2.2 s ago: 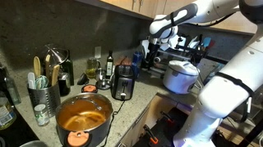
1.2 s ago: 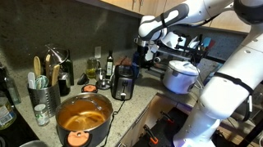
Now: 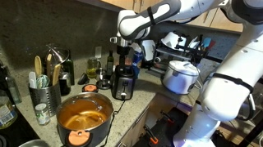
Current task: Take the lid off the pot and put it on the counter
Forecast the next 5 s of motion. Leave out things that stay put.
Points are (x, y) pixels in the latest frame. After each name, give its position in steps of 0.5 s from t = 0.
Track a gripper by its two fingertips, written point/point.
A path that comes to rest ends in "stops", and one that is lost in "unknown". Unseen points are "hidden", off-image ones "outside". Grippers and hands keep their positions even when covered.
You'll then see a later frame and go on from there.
gripper: (121, 67)/(121, 73) (121, 67)/(122, 73) (110, 72)/(110, 78) (98, 84)/(98, 92) (92, 90)/(90, 99) (92, 92)/(90, 102) (91, 97)/(89, 109) (91, 97)/(89, 109) (93, 97)/(91, 108) (91, 101)/(90, 107) (90, 102)/(90, 104)

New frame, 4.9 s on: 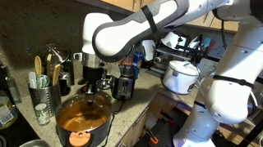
glass pot lid: (84, 111) (84, 110) (80, 101) (85, 91) (91, 84) (96, 78) (95, 73) (93, 73) (94, 78) (93, 85) (92, 87)
gripper: (90, 102)/(90, 104) (90, 102)/(89, 103) (86, 91)/(86, 93) (90, 81)/(89, 83) (99, 75)/(98, 76) (103, 70)/(102, 71) (100, 67)/(99, 68) (97, 67)/(96, 68) (97, 71)/(96, 72) (95, 79)/(94, 80) (95, 86)/(94, 87)

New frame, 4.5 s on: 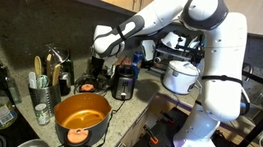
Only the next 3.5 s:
glass pot lid: (92, 85) (92, 87) (92, 90) (91, 91) stops
gripper: (95, 80)/(94, 81) (95, 87)/(94, 88) (95, 87)/(91, 89) (95, 80)/(88, 85) (98, 75)/(91, 80) (103, 75)/(96, 81) (101, 76)/(96, 81) (102, 73)/(99, 78)

